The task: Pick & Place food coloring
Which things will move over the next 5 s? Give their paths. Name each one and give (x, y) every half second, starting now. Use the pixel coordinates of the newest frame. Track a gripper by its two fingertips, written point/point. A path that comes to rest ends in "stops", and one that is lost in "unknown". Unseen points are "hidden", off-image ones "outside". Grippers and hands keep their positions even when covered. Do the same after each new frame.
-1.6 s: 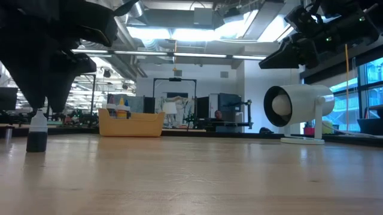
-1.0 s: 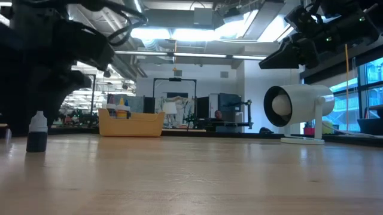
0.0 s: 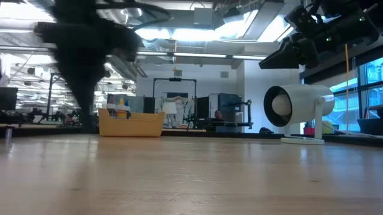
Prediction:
robot's left gripper: (87, 118)/(86, 119) (140, 88)/(143, 89) (153, 100)/(156, 100) (147, 120)/(151, 120) (148, 120)/(152, 121) (151, 108)/(156, 109) (162, 64)/(163, 61) (129, 72)/(128, 68) (90, 53)/(92, 49) (83, 52)/(84, 45) (68, 52)/(72, 40)

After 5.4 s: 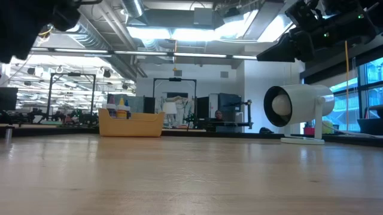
red food coloring bottle: hidden hidden hidden (31, 109) (93, 90) (128, 87) (116, 104) (113, 112) (113, 115) stops
robot's left gripper: (6, 63)/(21, 60) outside outside outside (102, 83)/(107, 79) (120, 73)/(125, 72) (112, 93)/(116, 93) (109, 101)/(113, 102) (110, 107)/(115, 109) (110, 107)/(115, 109) (116, 95)/(122, 96)

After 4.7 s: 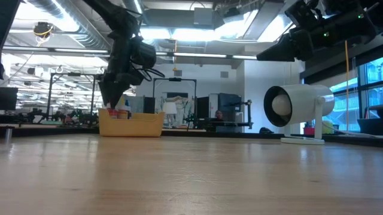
robot's left gripper: (106, 106)/(112, 107) (137, 92)/(143, 93) (146, 114)/(151, 115) (136, 114)/(141, 117) (131, 114)/(136, 117) (127, 114)/(132, 117) (124, 113)/(128, 116) (126, 110)/(130, 114) (141, 88)/(145, 90) (132, 57)/(135, 53) (57, 73)/(55, 71)

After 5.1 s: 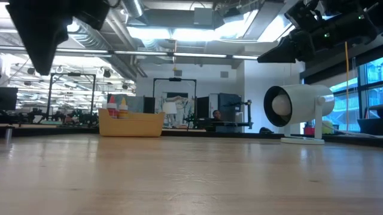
robot's left gripper: (46, 75)/(43, 73) (9, 75)/outside outside outside outside outside outside outside outside outside (18, 134)/(15, 137)

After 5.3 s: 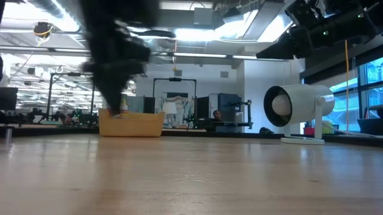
small food coloring vial: (116, 113) (155, 103) (154, 109) hidden hidden hidden hidden hidden hidden hidden hidden
robot's left gripper: (112, 112)/(115, 114) (153, 103)/(156, 103) (151, 111)/(155, 111) (149, 117)/(153, 118) (153, 119)/(157, 119) (154, 119)/(158, 119) (159, 73)/(162, 72) (144, 65)/(144, 61) (127, 64)/(126, 60) (117, 63)/(116, 59) (106, 63)/(106, 59)
robot's right gripper: (256, 57)/(256, 56) (258, 63)/(258, 62) (258, 63)/(257, 62) (258, 63)/(257, 62) (258, 63)/(257, 62) (258, 63)/(257, 62) (258, 63)/(257, 62) (272, 71)/(271, 72) (292, 64)/(292, 66) (302, 64)/(302, 66) (308, 64)/(308, 66)

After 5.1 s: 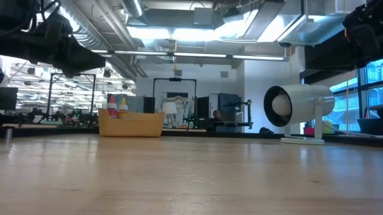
robot's right gripper: (309, 65)/(309, 67) (311, 60)/(307, 63) (316, 64)/(310, 67) (322, 61)/(314, 66) (347, 55)/(330, 59) stops

